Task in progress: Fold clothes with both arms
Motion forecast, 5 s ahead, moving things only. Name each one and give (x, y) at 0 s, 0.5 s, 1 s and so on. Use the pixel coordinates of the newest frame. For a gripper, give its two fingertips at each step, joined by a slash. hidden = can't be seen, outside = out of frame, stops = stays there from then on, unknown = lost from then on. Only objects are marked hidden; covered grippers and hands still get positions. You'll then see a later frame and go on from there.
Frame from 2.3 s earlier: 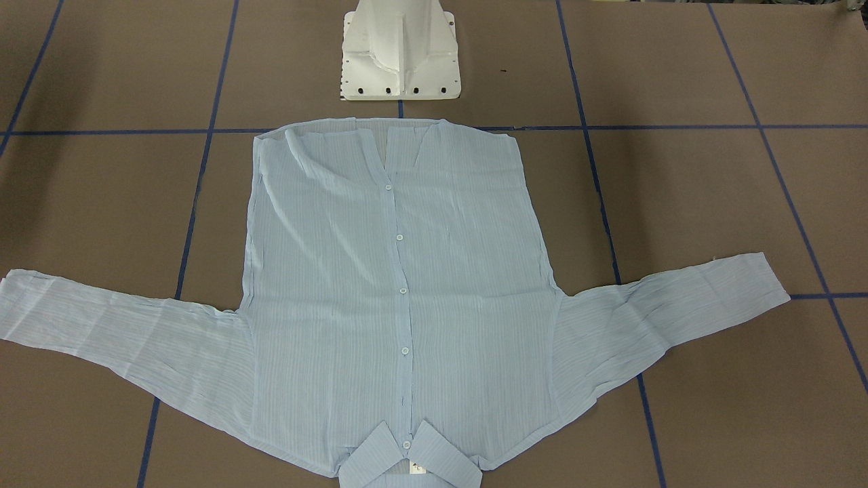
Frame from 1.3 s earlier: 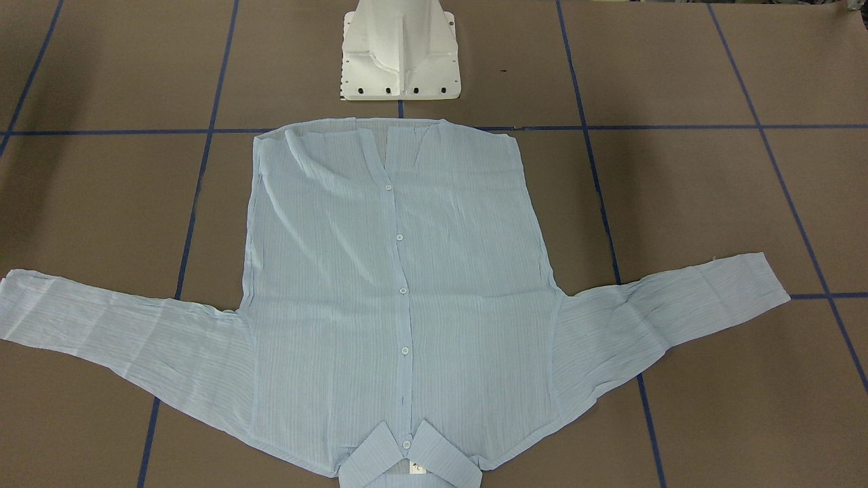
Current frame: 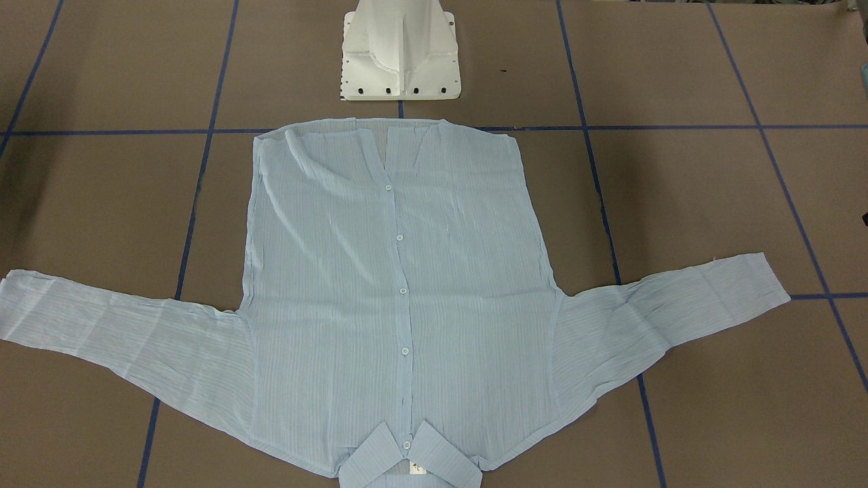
light blue button-up shirt: (397, 306) (397, 306) (397, 306) (397, 306) (397, 306) (397, 306) (396, 306) (402, 306) (410, 306) (421, 304) (431, 302)
robot's left gripper: outside/(867, 225) outside/(867, 226) outside outside outside outside outside outside outside outside outside
robot's right gripper: outside (13, 277)/outside (23, 277)/outside (32, 278)/outside (34, 278)/(3, 282) (23, 280)/(17, 280) (10, 285)/(8, 285) (50, 288)/(49, 288) (221, 276)/(220, 277) (406, 271)/(404, 272) (456, 283)/(454, 283)

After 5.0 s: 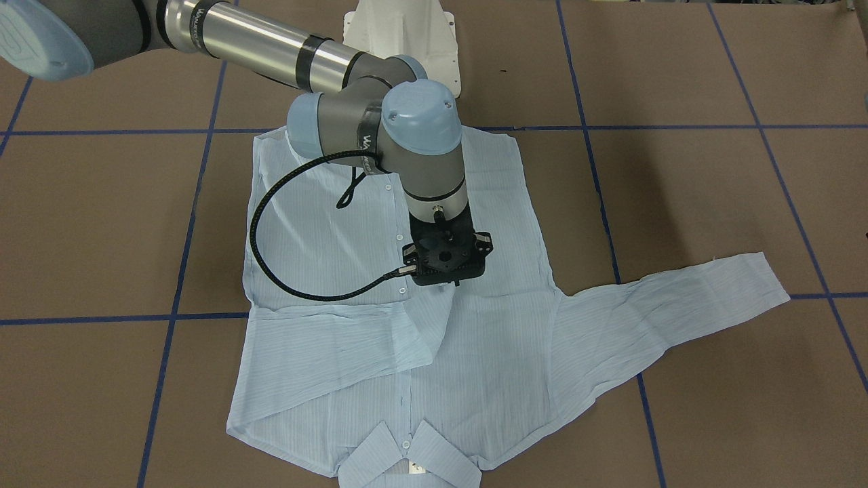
robot's left gripper: outside outside outside outside/(832, 267) (787, 256)/(754, 261) (776, 250)/(749, 256) (770, 255)/(750, 259) (766, 256)/(749, 260) (765, 255)/(749, 259) (760, 257)/(751, 259) (752, 258)/(752, 258)
robot's right gripper: (455, 282)/(454, 282) (499, 286)/(488, 289) (552, 260)/(504, 273) (491, 241)/(437, 245) (342, 241)/(283, 246) (289, 232)/(229, 239) (283, 231)/(223, 238) (280, 228)/(219, 235) (279, 228)/(218, 235) stops

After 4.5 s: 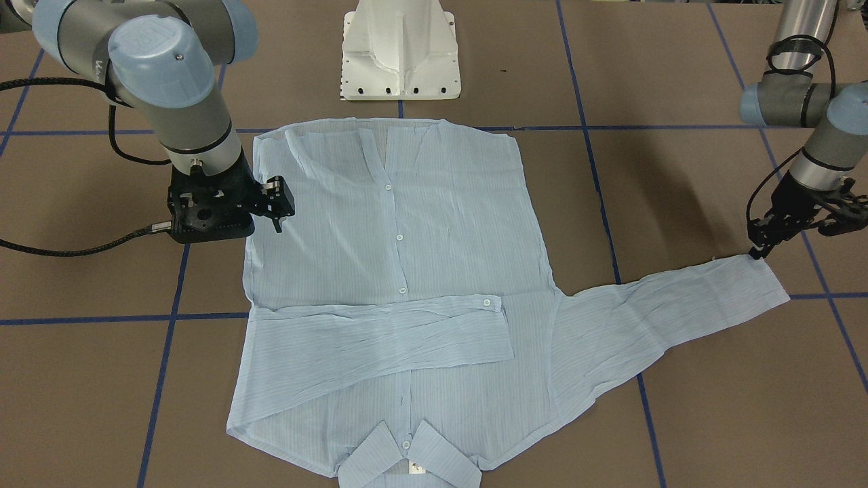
light blue button-up shirt: (433, 302) (433, 302) (431, 302) (425, 302) (417, 302) (410, 301) (403, 301) stops
robot's left gripper: (760, 257)/(751, 259) (751, 258)/(751, 258) (724, 267)/(723, 267) (650, 280)/(649, 280) (510, 282)/(510, 282) (425, 301)/(425, 302) (359, 280)/(358, 281) (340, 266)/(305, 283) (404, 232)/(360, 243) (480, 168)/(432, 169) (492, 148)/(443, 147)
robot's right gripper: (278, 229)/(218, 235) (271, 226)/(210, 233) (219, 223)/(156, 231) (150, 230)/(84, 239) (103, 227)/(36, 238) (89, 224)/(24, 236) (89, 224)/(24, 236) (96, 227)/(31, 239) (134, 213)/(73, 222) (217, 186)/(166, 191) (268, 154)/(224, 156)

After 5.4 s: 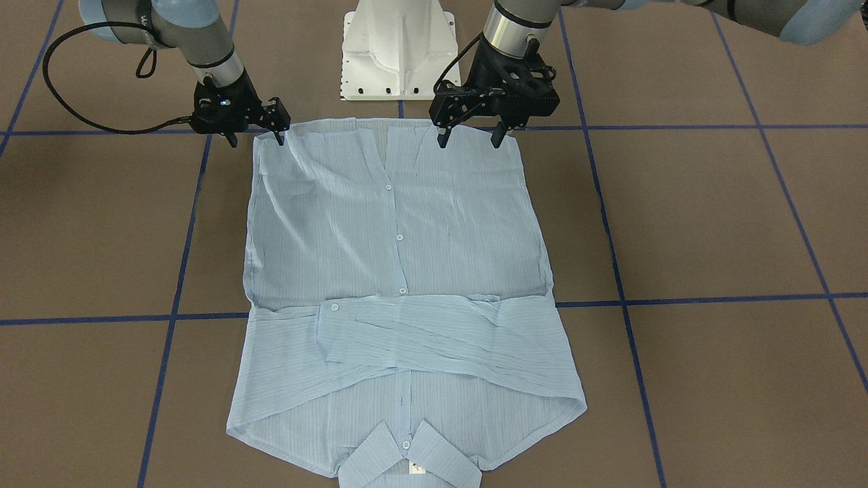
robot's left gripper: (492, 147)/(442, 146) (491, 146)/(441, 145) (490, 145)/(441, 144) (491, 146)/(441, 145) (492, 147)/(442, 146) (498, 150)/(450, 150) (529, 142)/(485, 147) (530, 133)/(492, 137) (517, 127)/(480, 134) (523, 136)/(488, 144) (527, 144)/(493, 152)
robot's right gripper: (281, 144)/(238, 146) (290, 143)/(247, 145) (284, 145)/(243, 146) (280, 146)/(244, 146) (268, 147)/(258, 147) stops

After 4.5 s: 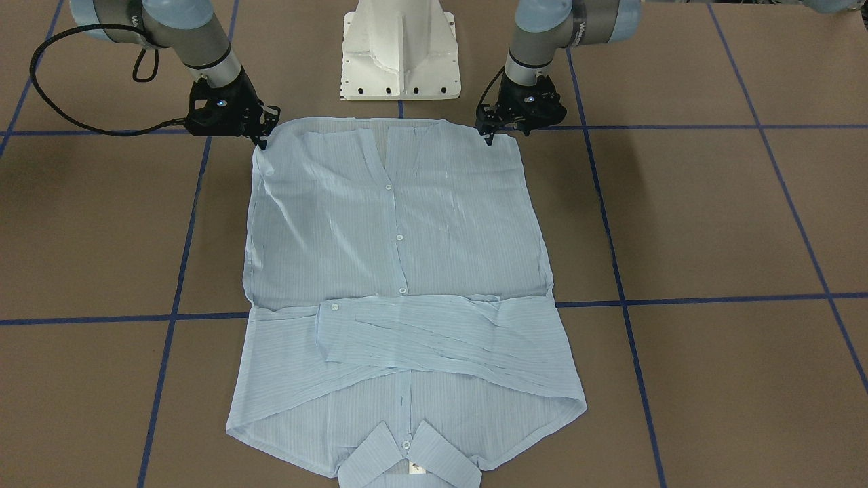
light blue button-up shirt: (401, 301) (401, 301) (401, 301) (401, 300) (401, 300) (401, 299) (401, 299) (403, 319) (404, 340) (404, 353) (404, 360)
robot's left gripper: (524, 137)/(489, 145) (527, 144)/(493, 153) (518, 149)/(499, 153) (510, 150)/(506, 151) (503, 144)/(503, 144) (507, 142)/(507, 142) (515, 147)/(515, 147) (525, 157)/(525, 157) (557, 214)/(557, 214) (581, 327)/(581, 327) (581, 384)/(581, 384)
robot's right gripper: (264, 148)/(263, 148) (262, 149)/(262, 149) (262, 149)/(261, 149) (261, 150)/(260, 150) (259, 151)/(259, 151) (249, 158)/(248, 158) (233, 164)/(233, 164) (234, 170)/(233, 170) (242, 219)/(241, 219) (234, 321)/(233, 320) (227, 364)/(226, 364)

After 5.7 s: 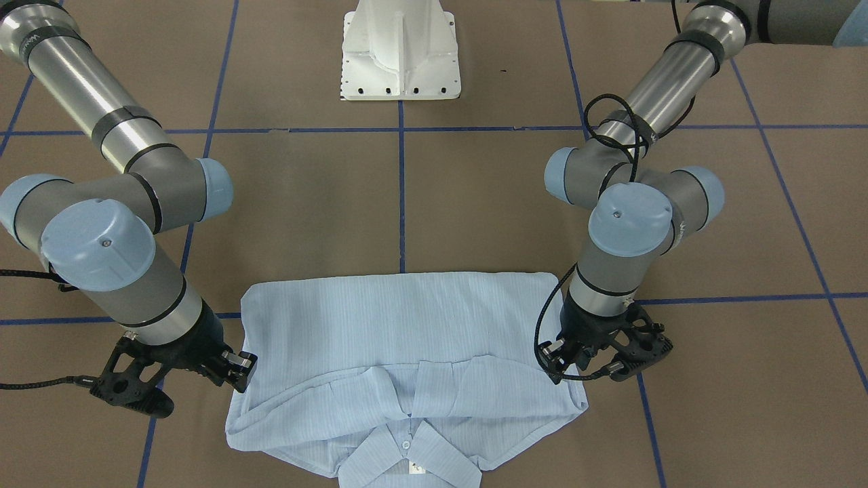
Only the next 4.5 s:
light blue button-up shirt: (404, 369) (404, 369) (404, 369) (404, 369) (392, 353) (354, 303) (315, 253) (283, 212) stops
robot's left gripper: (578, 368)/(555, 379) (602, 336)/(558, 356) (602, 320)/(557, 339) (604, 318)/(559, 337) (605, 317)/(560, 336) (612, 303)/(568, 321) (603, 288)/(559, 304) (595, 280)/(550, 294) (526, 240)/(482, 247) (468, 230)/(427, 237)
robot's right gripper: (243, 386)/(227, 381) (277, 360)/(227, 349) (274, 326)/(226, 317) (271, 315)/(238, 309) (250, 290)/(250, 290) (203, 208)/(203, 208) (207, 119)/(207, 119) (249, 62)/(249, 62) (279, 75)/(253, 82) (268, 108)/(225, 116)

